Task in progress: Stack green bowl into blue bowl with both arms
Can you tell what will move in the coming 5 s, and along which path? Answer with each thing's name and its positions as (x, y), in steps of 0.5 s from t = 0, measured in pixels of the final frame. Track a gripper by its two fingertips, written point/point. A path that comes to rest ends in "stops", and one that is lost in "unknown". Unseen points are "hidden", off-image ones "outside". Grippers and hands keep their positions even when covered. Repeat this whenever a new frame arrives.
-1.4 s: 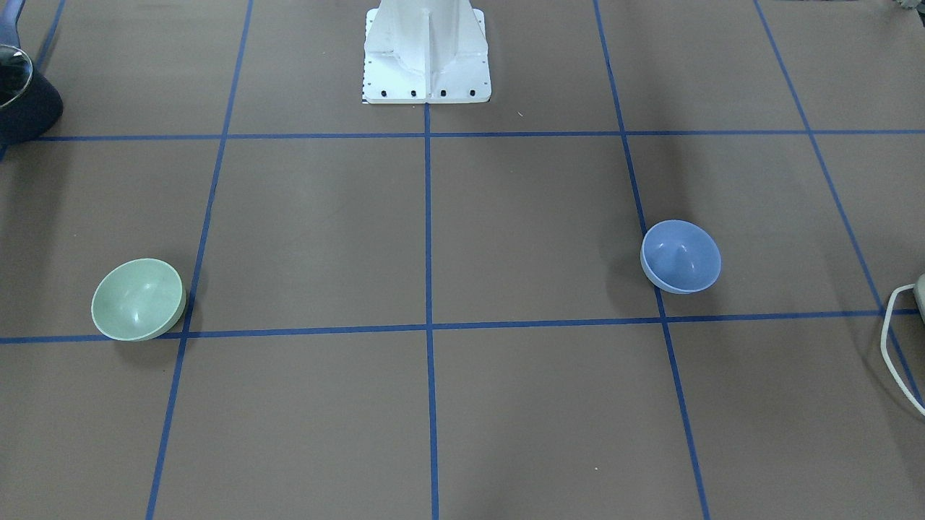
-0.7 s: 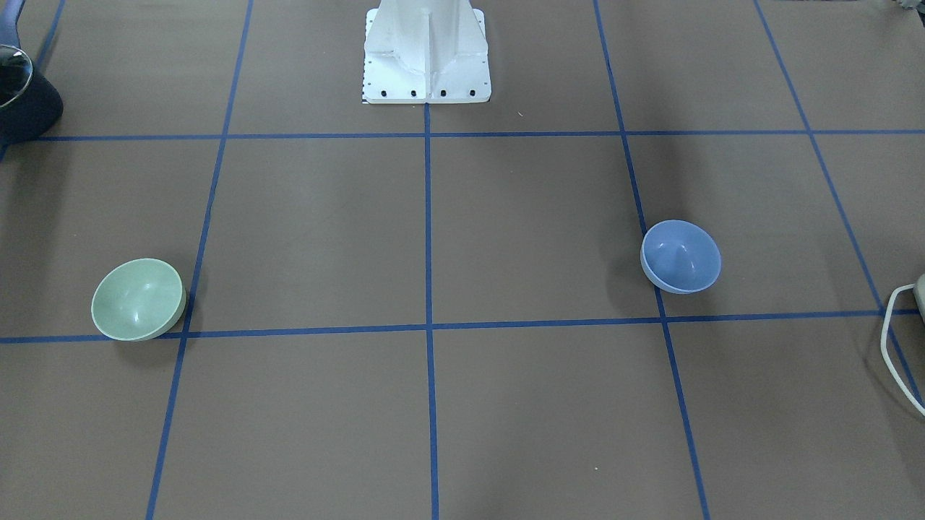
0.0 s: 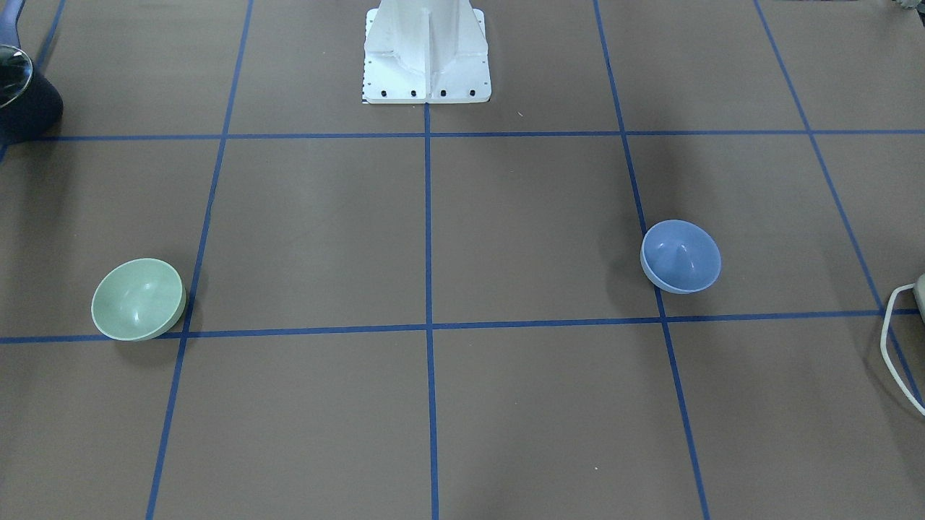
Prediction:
blue bowl: (681, 257) (681, 257) (681, 257) (680, 257) (678, 257) (654, 256) (579, 255) (503, 245) (435, 237) stops
robot's left gripper: outside outside/(883, 214) (822, 255)/(771, 246) (755, 272)/(706, 264) (717, 277)/(702, 275) (691, 264)/(688, 264) (613, 258)/(611, 258) (514, 240)/(512, 240) (472, 239)/(469, 239) (466, 238)/(464, 238) (469, 238)/(460, 238)

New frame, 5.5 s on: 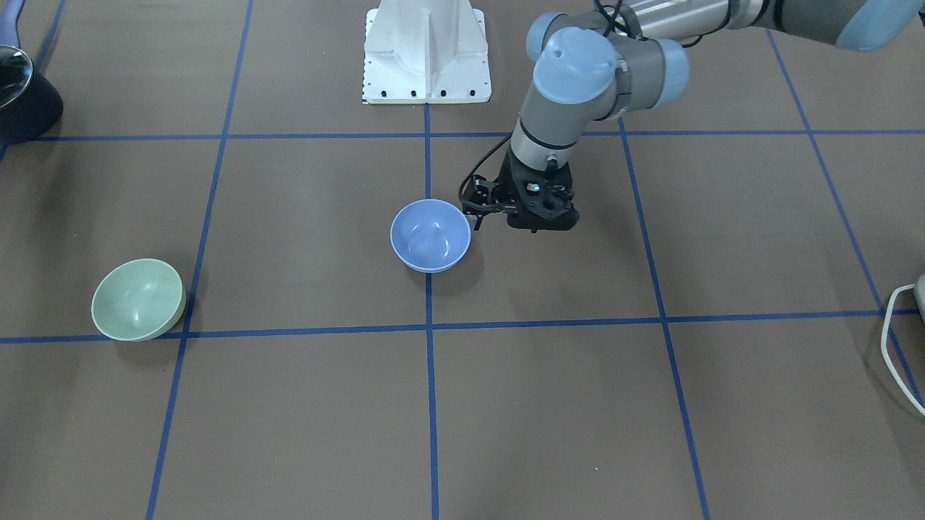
robot's left gripper: (529, 230)/(476, 227) (712, 250)/(650, 240) outside/(915, 222) outside outside outside stops
robot's right gripper: outside outside (44, 272)/outside (72, 272)/(8, 288) (73, 271)/(9, 287) (112, 285)/(51, 301) (127, 296)/(80, 309) (107, 301)/(99, 303) stops

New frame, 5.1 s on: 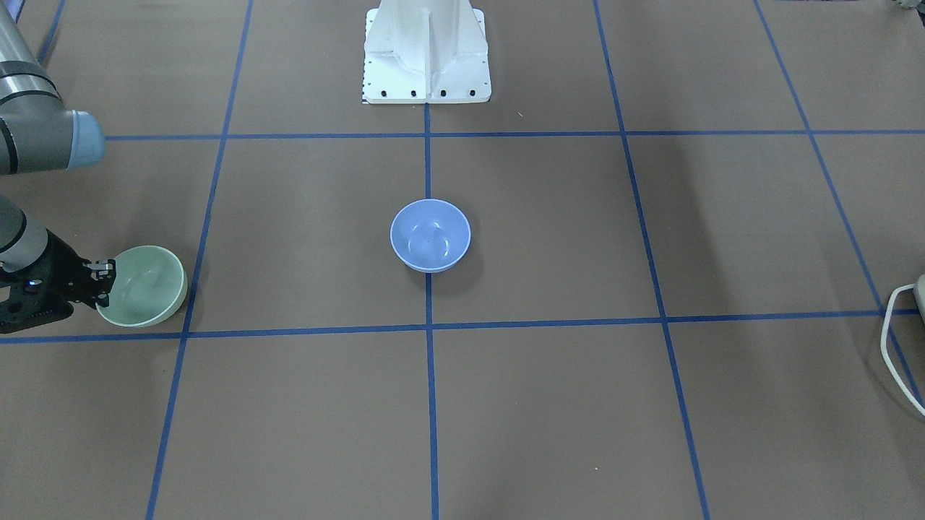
green bowl: (142, 286) (188, 271) (235, 257) (302, 240) (376, 224) (435, 213) (432, 221) (430, 228) stops
robot's right gripper: (109, 302)/(98, 305) (112, 293)/(109, 295) (174, 274)/(171, 275) (331, 228)/(328, 228) (389, 206)/(387, 206) (399, 216)/(396, 216) (393, 228)/(390, 228) (392, 231)/(390, 231) (394, 232)/(391, 232) stops

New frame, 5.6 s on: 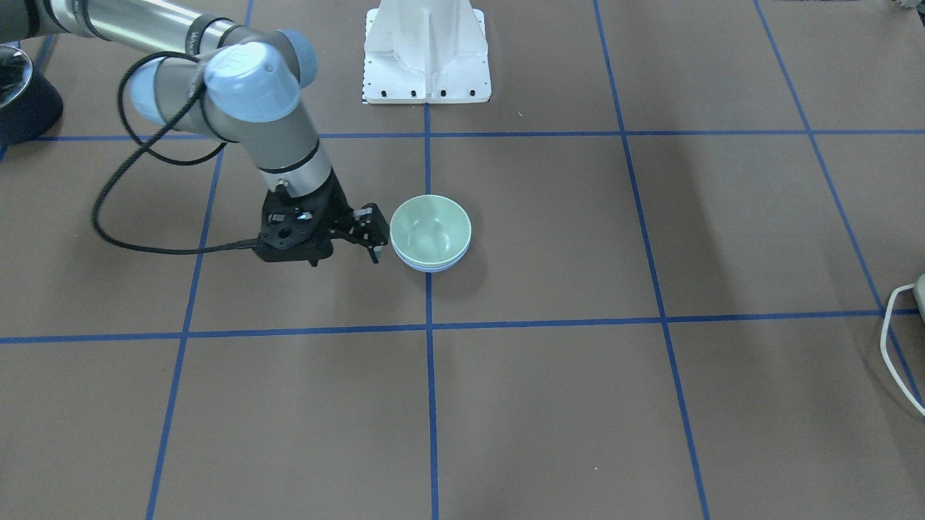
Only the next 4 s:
robot's right gripper: (376, 262)/(320, 265) (178, 331)/(108, 343) outside outside outside outside outside stops

